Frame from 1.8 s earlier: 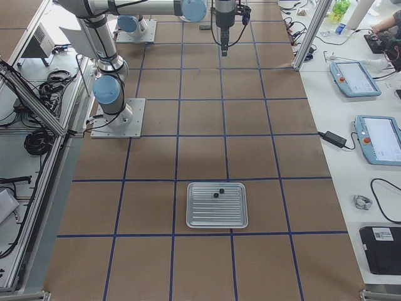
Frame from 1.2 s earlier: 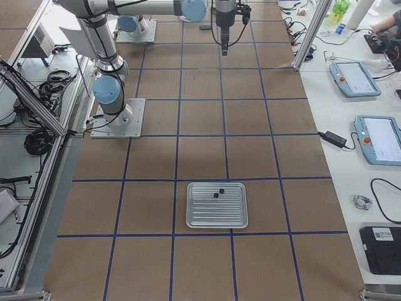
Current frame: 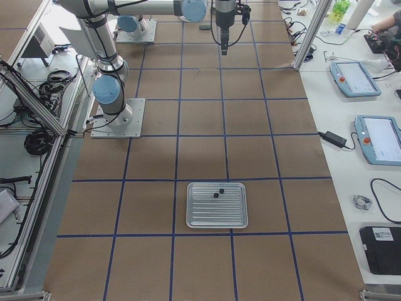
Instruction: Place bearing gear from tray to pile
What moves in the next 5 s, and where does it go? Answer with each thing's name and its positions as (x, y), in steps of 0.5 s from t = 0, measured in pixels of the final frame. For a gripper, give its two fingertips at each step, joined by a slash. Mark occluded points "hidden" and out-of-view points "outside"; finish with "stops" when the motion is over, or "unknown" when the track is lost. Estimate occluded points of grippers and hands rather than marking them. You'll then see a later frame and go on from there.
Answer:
robot's right gripper: (225, 43)/(224, 55) (224, 42)/(224, 55) (224, 43)/(224, 55) (224, 43)/(224, 56) (223, 44)/(224, 56) (223, 44)/(224, 57) (223, 44)/(224, 57) (225, 51)/(227, 64) (224, 77)/(227, 92) (225, 123)/(230, 141) (223, 160)/(230, 179)

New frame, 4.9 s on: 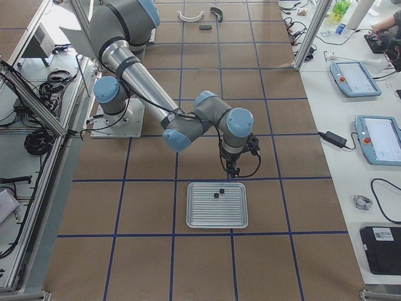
small black bearing gear: (216, 195) (216, 195) (216, 195) (216, 195) hidden hidden hidden hidden (230, 135) (228, 122) (223, 96)
robot's right gripper: (223, 156)/(230, 175) (220, 180)/(228, 198) (215, 186)/(224, 203) (214, 187)/(223, 204) (212, 190)/(218, 202) (213, 194)/(216, 200) (213, 194)/(216, 199) (214, 180)/(216, 185) (223, 147)/(225, 151) (232, 115)/(233, 118) (232, 86)/(232, 90)

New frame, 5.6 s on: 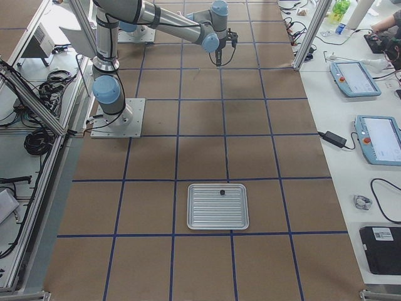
small black bearing gear: (218, 65) (215, 65) (212, 66) (211, 66) (211, 66) (211, 66) (211, 66) (211, 66) (211, 66) (213, 62) (218, 53)
robot's left gripper: outside outside outside outside (212, 2)/(212, 10) (216, 26)/(217, 35) (215, 47)/(216, 56) (212, 57)/(212, 67) (211, 62)/(211, 70) (212, 66)/(211, 68) (218, 57)/(218, 59)
robot's right gripper: (218, 64)/(218, 67) (210, 61)/(210, 63) (209, 63)/(209, 66) (214, 57)/(214, 67) (221, 63)/(223, 74) (224, 82)/(228, 95) (224, 95)/(229, 109) (218, 124)/(225, 140) (217, 156)/(226, 173) (221, 176)/(230, 193) (223, 183)/(232, 200)

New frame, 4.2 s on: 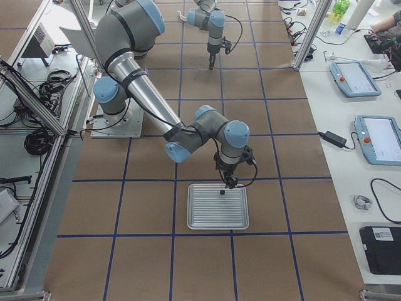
small black bearing gear: (211, 66) (216, 58) (221, 48) (222, 26) (217, 18) (212, 18) (207, 19) stops
small black bearing gear: (222, 192) (222, 192) (222, 192) (222, 192) (222, 192) hidden hidden hidden hidden (230, 183) (235, 144)
robot's left gripper: (211, 65)/(211, 70) (214, 63)/(214, 65) (221, 48)/(221, 50) (222, 26)/(222, 28) (216, 17)/(215, 18) (209, 18)/(208, 20) (207, 19)/(206, 20) (209, 16)/(207, 21) (214, 12)/(211, 18) (217, 3)/(216, 9) outside
robot's right gripper: (218, 168)/(227, 185) (223, 180)/(232, 197) (222, 184)/(231, 201) (222, 185)/(230, 201) (221, 187)/(228, 200) (220, 188)/(226, 201) (220, 189)/(225, 200) (220, 191)/(224, 198) (221, 192)/(223, 197) (226, 181)/(228, 186) (233, 138)/(235, 142)

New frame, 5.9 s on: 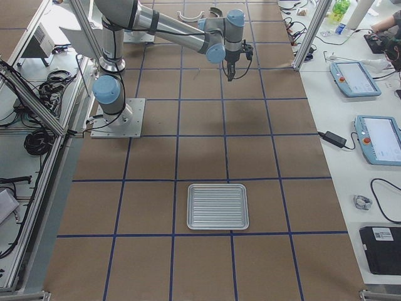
small black bearing gear: (230, 80) (222, 67) (220, 67) (219, 68) (219, 68) (219, 68) (219, 68) (219, 68) (219, 68) (219, 68) (222, 62)
robot's left gripper: outside outside outside outside (212, 4)/(211, 11) (217, 29)/(217, 38) (218, 49)/(218, 58) (219, 59)/(219, 68) (218, 64)/(218, 72) (220, 66)/(220, 71) (222, 65)/(222, 67)
robot's right gripper: (229, 80)/(230, 82) (222, 65)/(222, 68) (217, 63)/(217, 66) (220, 59)/(220, 69) (230, 68)/(233, 80) (230, 56)/(233, 69) (221, 33)/(224, 45) (222, 33)/(224, 45) (222, 35)/(223, 48) (223, 39)/(224, 51) (222, 40)/(224, 52)

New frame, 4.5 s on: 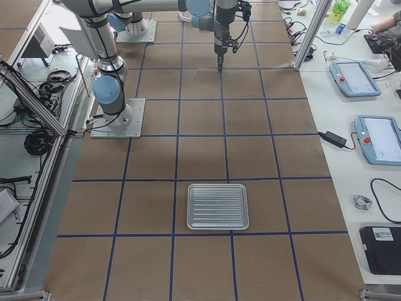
small black bearing gear: (219, 68) (222, 62) hidden hidden hidden (204, 20) stops
robot's left gripper: (220, 66)/(220, 71) (222, 65)/(222, 67) (224, 45)/(224, 47) (220, 24)/(220, 26) (210, 18)/(209, 19) (205, 18)/(204, 19) (204, 20)/(203, 21) (207, 14)/(204, 20) (214, 1)/(212, 7) outside outside

